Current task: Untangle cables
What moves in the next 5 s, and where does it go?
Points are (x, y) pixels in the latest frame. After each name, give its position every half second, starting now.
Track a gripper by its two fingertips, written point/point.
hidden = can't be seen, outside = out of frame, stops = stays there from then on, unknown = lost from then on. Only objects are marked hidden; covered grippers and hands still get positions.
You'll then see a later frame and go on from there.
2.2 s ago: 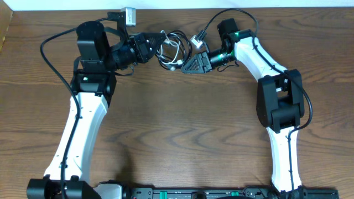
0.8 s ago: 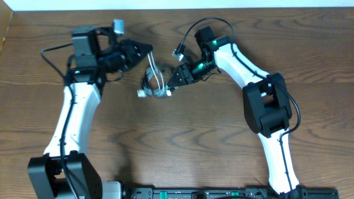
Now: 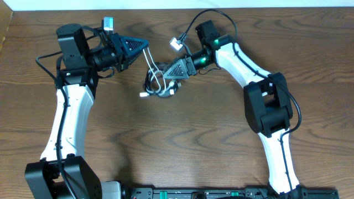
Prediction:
black cable: (160, 81) (148, 70) (155, 76) (154, 76) (153, 77) (152, 77) (150, 77) (151, 77) (153, 77) (153, 77) (158, 77)
white cable: (157, 77) (147, 72) (152, 74) (152, 74) (152, 74) (152, 75) (154, 76) (158, 77) (166, 74) (169, 73) (171, 74)
robot's left gripper: (146, 43)/(147, 42) (146, 42)/(146, 41) (145, 42)/(145, 41) (145, 41)/(145, 40) (145, 41)/(145, 40) (138, 39)/(138, 38) (135, 54)/(137, 52) (144, 60)/(148, 56) (132, 78)/(139, 73) (143, 88)/(148, 84) (151, 89)/(151, 89)
robot's right gripper: (164, 76)/(163, 73) (157, 76)/(153, 70) (151, 79)/(148, 73) (154, 76)/(151, 71) (149, 81)/(146, 76) (150, 75)/(150, 75) (165, 75)/(165, 75) (167, 73)/(167, 73) (193, 67)/(193, 67) (198, 69)/(198, 69) (198, 71)/(198, 71)

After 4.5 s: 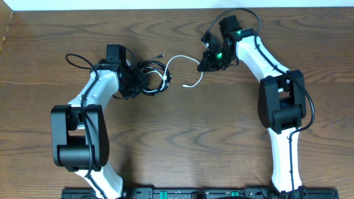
black cable: (153, 77) (158, 77) (159, 78) (158, 79) (158, 79) (158, 79) (159, 79) (162, 79) (168, 81) (171, 82) (173, 83)
white cable: (169, 73) (171, 74) (175, 76) (178, 78) (177, 78) (177, 78) (176, 78) (176, 78) (179, 80) (182, 82) (183, 83)
robot's left gripper: (143, 88)/(148, 84) (151, 89)/(151, 89) (154, 76)/(154, 75) (140, 56)/(140, 55) (117, 75)/(123, 70) (122, 84)/(128, 78) (148, 89)/(156, 83) (158, 91)/(163, 88) (162, 89)/(162, 88) (162, 88)/(167, 84) (170, 92)/(171, 92)
robot's right gripper: (198, 69)/(198, 69) (198, 71)/(198, 71) (202, 72)/(202, 72) (217, 74)/(217, 74) (202, 68)/(216, 63) (166, 76)/(174, 70) (175, 83)/(186, 80) (173, 86)/(184, 83) (174, 88)/(186, 85) (181, 90)/(191, 87) (182, 91)/(191, 87)

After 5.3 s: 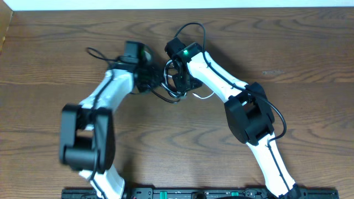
black cable: (173, 83) (165, 86) (158, 88) (144, 90) stops
white cable: (181, 82) (174, 81) (166, 81) (154, 81) stops
robot's left gripper: (163, 79)/(163, 79) (135, 69)/(136, 69) (123, 81)/(124, 80) (118, 81)/(119, 81) (125, 81)/(126, 81) (116, 85)/(130, 79) (126, 82)/(139, 76) (123, 84)/(137, 77) (116, 86)/(126, 80) (115, 86)/(121, 82) (115, 86)/(121, 82)
robot's right gripper: (184, 91)/(192, 88) (186, 91)/(194, 88) (183, 85)/(189, 82) (181, 73)/(181, 73) (163, 77)/(170, 74) (159, 80)/(168, 75) (159, 76)/(169, 70) (157, 76)/(167, 71) (156, 84)/(167, 79) (153, 85)/(155, 84) (151, 59)/(156, 56)

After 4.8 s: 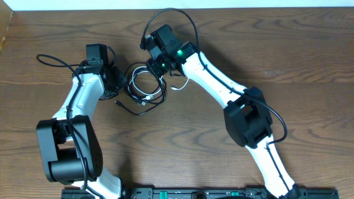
robot's right gripper: (148, 67)/(153, 63) (156, 67)/(161, 63) (156, 77)/(160, 73) (157, 72)/(161, 69) (156, 75)/(161, 71) (153, 74)/(162, 66) (149, 77)/(166, 62) (149, 77)/(166, 62) (149, 77)/(166, 62) (153, 76)/(163, 67) (157, 72)/(158, 72)

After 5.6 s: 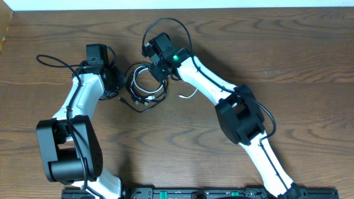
black cable: (145, 86) (146, 85) (147, 85) (147, 85) (139, 94) (132, 103) stops
white cable: (158, 81) (159, 80) (159, 80) (159, 80) (154, 88) (150, 96) stops
robot's left gripper: (117, 85)/(119, 83) (116, 87)/(124, 81) (117, 87)/(125, 81) (117, 87)/(125, 81) (117, 87)/(125, 81) (121, 85)/(128, 81) (122, 87)/(128, 82) (132, 93)/(138, 89) (133, 97)/(140, 92) (130, 97)/(137, 92) (125, 97)/(132, 91)
robot's right gripper: (156, 69)/(156, 69) (156, 66)/(157, 65) (159, 61)/(160, 60) (160, 66)/(161, 66) (159, 85)/(159, 85) (154, 91)/(157, 89) (152, 91)/(154, 89) (152, 89)/(155, 86) (151, 89)/(155, 86) stops

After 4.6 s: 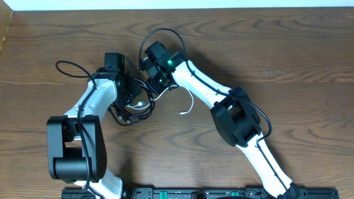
black cable: (132, 104) (131, 104) (131, 104) (131, 104) (131, 105) (130, 105) (130, 105) (132, 105) (140, 100) (151, 94) (152, 91)
white cable: (149, 96) (149, 96) (148, 96) (148, 96) (148, 96) (147, 97) (147, 97) (148, 96) (156, 93) (169, 88) (167, 87)
robot's left gripper: (130, 97)/(137, 92) (125, 97)/(132, 91) (125, 97)/(132, 91) (125, 97)/(132, 91) (125, 97)/(132, 91) (125, 97)/(132, 91) (125, 97)/(132, 91) (125, 97)/(132, 91) (134, 93)/(143, 85) (152, 82)/(159, 74) (134, 89)/(141, 80)
robot's right gripper: (150, 90)/(155, 87) (149, 90)/(153, 86) (149, 89)/(154, 84) (148, 92)/(153, 87) (150, 91)/(155, 86) (148, 93)/(153, 87) (148, 93)/(152, 88) (151, 92)/(156, 87) (162, 85)/(167, 80) (174, 83)/(181, 80) (188, 83)/(196, 79)

